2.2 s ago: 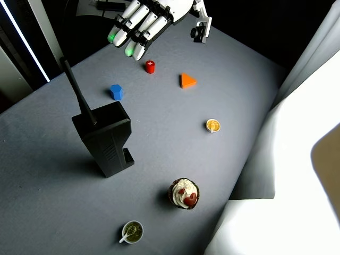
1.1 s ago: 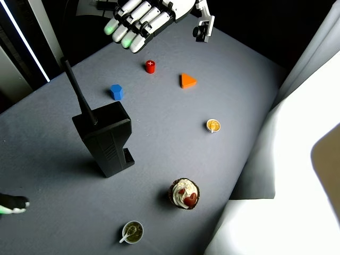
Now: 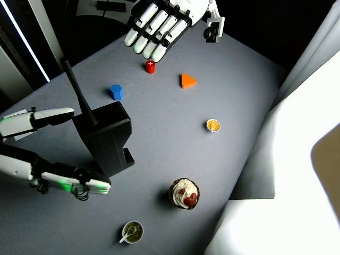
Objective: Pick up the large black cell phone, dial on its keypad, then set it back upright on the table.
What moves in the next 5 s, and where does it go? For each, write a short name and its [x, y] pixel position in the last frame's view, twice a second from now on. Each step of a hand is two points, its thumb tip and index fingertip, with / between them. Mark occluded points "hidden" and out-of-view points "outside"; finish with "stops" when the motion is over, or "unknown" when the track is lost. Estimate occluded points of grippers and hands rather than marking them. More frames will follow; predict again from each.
large black cell phone: [105, 136] [105, 136] [106, 135] [108, 133] [109, 131] [110, 113] [112, 82] [113, 78] stops
left robot hand: [73, 112]/[110, 184] [86, 105]/[127, 179] [96, 101]/[139, 165] [101, 103]/[142, 140] [105, 103]/[145, 120] [101, 82]/[147, 96] [96, 45]/[153, 54] [95, 39]/[151, 41] [96, 39]/[153, 42] stops
right robot hand: [134, 22]/[127, 44] [134, 22]/[127, 44] [134, 22]/[127, 43] [134, 22]/[127, 43] [134, 20]/[125, 41] [127, 16]/[111, 31] [124, 23]/[101, 29] [162, 45]/[149, 63] [157, 47]/[143, 63] [151, 48]/[136, 62] [153, 52]/[139, 67]

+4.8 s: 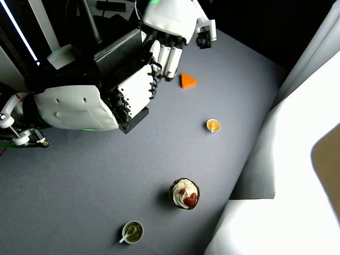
large black cell phone: [116, 78] [112, 80] [108, 82] [105, 83] [106, 83] [102, 98] [98, 115] [101, 126] [117, 129] [124, 131] [126, 134]
left robot hand: [97, 39]/[156, 43] [93, 41]/[153, 44] [88, 43]/[150, 46] [85, 44]/[148, 47] [85, 44]/[148, 47] [84, 63]/[144, 68] [84, 86]/[140, 95] [91, 101]/[142, 111] [108, 103]/[152, 114] [116, 104]/[159, 116] [122, 106]/[161, 121]
right robot hand: [148, 49]/[132, 62] [161, 56]/[148, 74] [174, 62]/[164, 87] [180, 68]/[170, 95] [177, 71]/[161, 95] [165, 63]/[146, 78] [151, 53]/[130, 56] [144, 32]/[139, 19] [157, 16]/[146, 6] [197, 28]/[203, 28] [192, 26]/[196, 28]

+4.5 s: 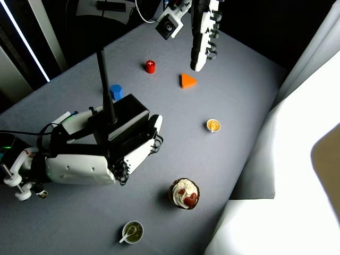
large black cell phone: [124, 131] [126, 134] [128, 137] [130, 138] [127, 138] [122, 138] [116, 136] [110, 134] [107, 132] stops
left robot hand: [116, 104]/[159, 116] [122, 106]/[161, 121] [127, 109]/[163, 125] [131, 110]/[165, 126] [127, 110]/[161, 126] [123, 110]/[155, 126] [115, 107]/[148, 122] [108, 105]/[142, 119] [104, 104]/[138, 117] stops
right robot hand: [197, 28]/[203, 28] [192, 26]/[196, 28] [187, 25]/[189, 29] [182, 24]/[180, 30] [182, 25]/[180, 33] [184, 25]/[182, 33] [188, 22]/[187, 28] [191, 20]/[192, 25] [193, 18]/[198, 22] stops

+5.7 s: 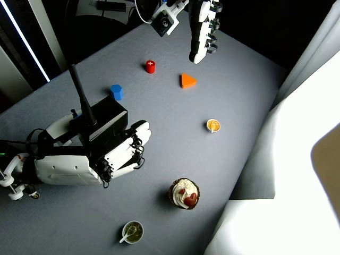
large black cell phone: [106, 131] [106, 133] [108, 134] [110, 135] [110, 132] [107, 122] [105, 116] [106, 116] [104, 115] [103, 115] [106, 116]
left robot hand: [99, 104]/[147, 123] [103, 97]/[155, 133] [101, 97]/[157, 136] [100, 97]/[158, 138] [98, 93]/[159, 135] [96, 81]/[159, 123] [92, 73]/[159, 118] [85, 68]/[161, 118] [80, 62]/[162, 115] [79, 60]/[163, 114] [78, 54]/[164, 110]
right robot hand: [194, 18]/[200, 20] [194, 19]/[201, 19] [195, 22]/[204, 19] [195, 26]/[207, 19] [194, 30]/[208, 22] [192, 35]/[209, 30] [191, 38]/[209, 34] [191, 38]/[211, 34] stops

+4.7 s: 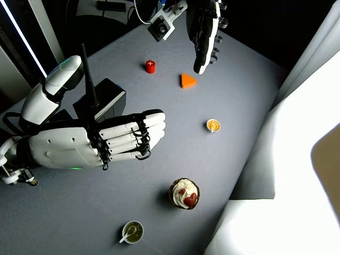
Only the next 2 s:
large black cell phone: [103, 115] [107, 117] [101, 115] [98, 113] [97, 113]
left robot hand: [80, 58]/[164, 114] [77, 50]/[164, 108] [76, 43]/[164, 101] [69, 33]/[162, 95] [56, 30]/[156, 96]

